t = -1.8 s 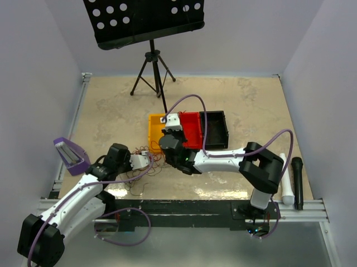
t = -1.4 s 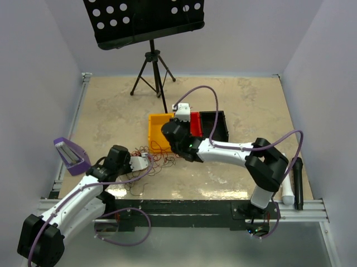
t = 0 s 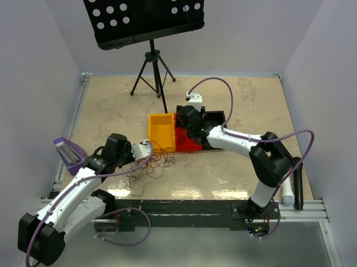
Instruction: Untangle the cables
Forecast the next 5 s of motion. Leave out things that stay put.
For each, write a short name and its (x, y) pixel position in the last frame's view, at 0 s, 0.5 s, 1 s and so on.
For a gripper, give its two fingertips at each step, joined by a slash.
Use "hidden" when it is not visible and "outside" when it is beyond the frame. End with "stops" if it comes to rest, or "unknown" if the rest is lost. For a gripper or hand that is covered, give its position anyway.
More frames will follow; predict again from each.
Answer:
long red cable: (153, 156) (153, 156) (153, 156) (152, 157) (152, 157) (152, 157) (163, 156) (192, 131) (233, 110) (285, 107) (253, 111)
short red cable: (153, 161) (153, 161) (152, 161) (151, 161) (151, 161) (151, 160) (160, 160) (167, 147) (195, 129) (240, 133) (231, 137)
short black cable: (156, 164) (155, 164) (154, 164) (152, 166) (151, 166) (151, 166) (157, 166) (156, 160) (156, 149) (155, 148) (158, 146)
robot's left gripper: (127, 154)/(127, 154) (126, 156)/(126, 156) (128, 157)/(128, 157) (133, 154)/(133, 154) (132, 155)/(133, 155) (134, 156)/(134, 156) (128, 157)/(128, 157) (118, 162)/(118, 162) (113, 159)/(113, 159) (113, 157)/(113, 157) (117, 137)/(125, 155)
robot's right gripper: (181, 118)/(195, 118) (169, 136)/(184, 133) (163, 157)/(176, 149) (159, 164)/(170, 153) (158, 159)/(166, 151) (163, 153)/(163, 153) (179, 145)/(179, 145) (226, 106)/(226, 106) (283, 77)/(283, 77) (348, 63)/(348, 63) (279, 68)/(279, 68)

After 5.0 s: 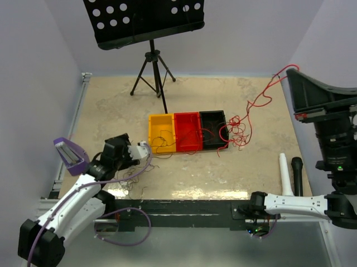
long red cable: (254, 110) (222, 118) (212, 119) (214, 116) (229, 111) (261, 106) (248, 107) (236, 109) (253, 101) (331, 88) (231, 113)
short red cable: (233, 136) (204, 149) (196, 152) (196, 148) (203, 142) (230, 137) (217, 139) (212, 138) (208, 137) (192, 174) (191, 177)
long black cable: (130, 176) (130, 176) (130, 175) (130, 175) (130, 175) (130, 175) (130, 175) (130, 175) (130, 175) (134, 184) (133, 183)
robot's left gripper: (116, 139)/(124, 157) (140, 121)/(150, 142) (163, 139)/(163, 160) (171, 139)/(171, 153) (160, 153)/(160, 153) (139, 166)/(139, 168) (168, 130)/(172, 150) (179, 139)/(179, 145) (156, 155)/(156, 155) (128, 172)/(128, 172) (128, 150)/(131, 172)
robot's right gripper: (285, 67)/(285, 67) (233, 82)/(233, 82) (228, 83)/(228, 83) (232, 81)/(232, 81) (252, 73)/(252, 73) (318, 64)/(319, 64) (280, 67)/(280, 67) (261, 69)/(262, 68) (306, 58)/(306, 58) (352, 54)/(352, 54) (259, 81)/(260, 81)

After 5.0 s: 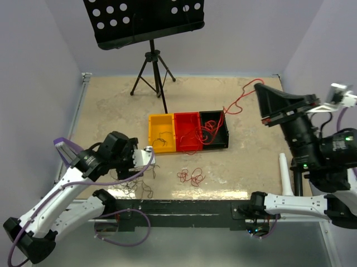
long red cable: (222, 115) (207, 114) (204, 110) (194, 106) (188, 109) (188, 114) (187, 125) (186, 129) (187, 133) stops
short black cable: (156, 149) (153, 147) (151, 146) (150, 146) (150, 146) (150, 146) (150, 146) (150, 146) (150, 146) (147, 145) (144, 141)
robot's left gripper: (129, 149)/(133, 171) (141, 144)/(148, 162) (142, 148)/(142, 148) (139, 140)/(143, 148) (143, 146)/(147, 156) (147, 148)/(147, 148) (146, 143)/(148, 147) (147, 146)/(150, 152) (149, 150)/(149, 150) (147, 145)/(147, 145) (140, 134)/(140, 134)
robot's right gripper: (253, 82)/(254, 82) (214, 86)/(215, 86) (212, 82)/(212, 81) (197, 78)/(197, 78) (190, 81)/(191, 81) (192, 87)/(193, 86) (186, 105)/(186, 105) (182, 112)/(183, 112) (185, 124)/(185, 124) (180, 117)/(189, 116) (178, 129)/(193, 126)

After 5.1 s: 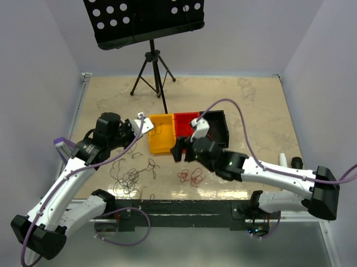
short red cable: (191, 177) (191, 177) (190, 177) (184, 163) (185, 153) (187, 143) (189, 136) stops
short black cable: (143, 140) (142, 143) (141, 144) (141, 145) (141, 143) (140, 141) (140, 135) (142, 116) (149, 105) (161, 104) (161, 98)
robot's left gripper: (138, 134)/(138, 134) (137, 137)/(137, 137) (137, 140)/(137, 140) (136, 140)/(136, 140) (137, 141)/(137, 141) (136, 135)/(136, 135) (136, 126)/(136, 126) (131, 98)/(131, 98) (149, 96)/(149, 96) (157, 91)/(157, 91) (152, 70)/(152, 70)
robot's right gripper: (171, 149)/(187, 145) (180, 193)/(198, 191) (188, 178)/(200, 180) (190, 159)/(190, 159) (201, 118)/(201, 118) (188, 121)/(188, 121) (180, 123)/(191, 124) (182, 110)/(194, 110) (195, 107)/(207, 108) (203, 112)/(214, 114) (203, 112)/(214, 114)

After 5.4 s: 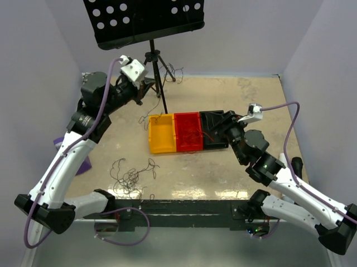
short black cable: (160, 96) (163, 103) (163, 88) (167, 112) (160, 125) (162, 134) (162, 135) (162, 134) stops
robot's left gripper: (155, 80)/(155, 80) (161, 86)/(161, 86) (156, 72)/(156, 72) (163, 102)/(163, 102) (149, 115)/(149, 115) (155, 127)/(155, 127) (156, 130)/(156, 130) (158, 115)/(166, 124) (135, 104)/(148, 118) (122, 116)/(136, 128) (117, 117)/(131, 129)
robot's right gripper: (206, 112)/(217, 115) (207, 113)/(218, 115) (209, 113)/(220, 116) (210, 113)/(221, 115) (209, 113)/(220, 116) (210, 114)/(220, 117) (209, 114)/(220, 117) (208, 114)/(219, 117) (178, 136)/(191, 136) (148, 171)/(161, 164) (138, 174)/(148, 164)

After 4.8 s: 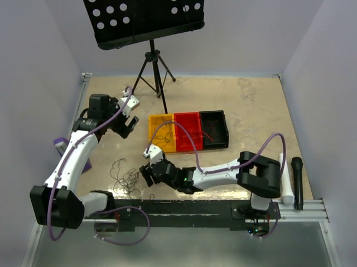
long black cable: (132, 177) (131, 178) (133, 177) (146, 165) (157, 154) (163, 144) (164, 143) (165, 141) (170, 130) (184, 120) (192, 114)
robot's left gripper: (119, 117)/(133, 129) (118, 118)/(131, 130) (117, 119)/(131, 131) (110, 114)/(125, 125) (113, 117)/(127, 128) (136, 130)/(143, 147) (157, 133)/(161, 150) (158, 134)/(161, 141) (157, 139)/(157, 139) (146, 141)/(146, 141) (137, 147)/(137, 147)
robot's right gripper: (143, 174)/(155, 164) (135, 176)/(144, 166) (140, 159)/(140, 159) (149, 131)/(149, 131) (163, 85)/(163, 85) (164, 76)/(164, 76) (162, 78)/(162, 78) (166, 72)/(166, 72) (190, 52)/(190, 52) (270, 15)/(270, 15) outside

